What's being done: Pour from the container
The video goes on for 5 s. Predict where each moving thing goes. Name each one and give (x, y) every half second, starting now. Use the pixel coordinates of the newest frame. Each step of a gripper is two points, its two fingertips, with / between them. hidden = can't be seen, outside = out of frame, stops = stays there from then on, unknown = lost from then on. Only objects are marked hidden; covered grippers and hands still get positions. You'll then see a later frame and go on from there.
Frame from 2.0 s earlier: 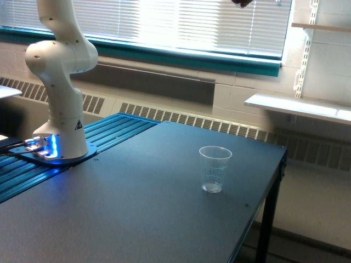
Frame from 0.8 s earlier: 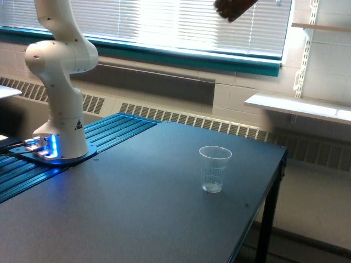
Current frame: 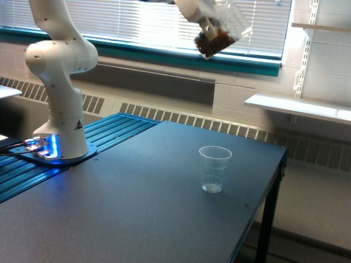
clear plastic cup: (222, 32) (212, 53) (203, 72) (199, 86) (195, 99) (193, 105) (191, 110) (192, 113) (192, 114) (191, 115) (190, 117)
small brown pellets: (214, 42) (203, 62) (194, 81) (191, 94) (188, 106) (186, 113) (184, 116) (184, 118) (185, 120) (184, 121) (184, 123)
gripper: (220, 41)/(221, 41) (210, 61)/(211, 61) (199, 81)/(199, 81) (198, 93)/(198, 93) (193, 107)/(194, 107) (193, 111)/(193, 111) (188, 116)/(189, 116) (190, 117)/(191, 117) (189, 119)/(190, 119) (189, 119)/(190, 119) (186, 122)/(186, 123)

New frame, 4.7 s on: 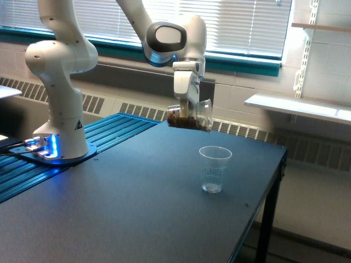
clear plastic cup: (190, 116) (189, 118) (189, 120) (190, 121) (190, 121) (191, 121) stops
small brown pellets: (184, 122) (184, 124) (185, 126) (187, 127) (188, 130) (191, 133) (195, 142) (198, 150) (202, 159) (208, 172) (211, 178)

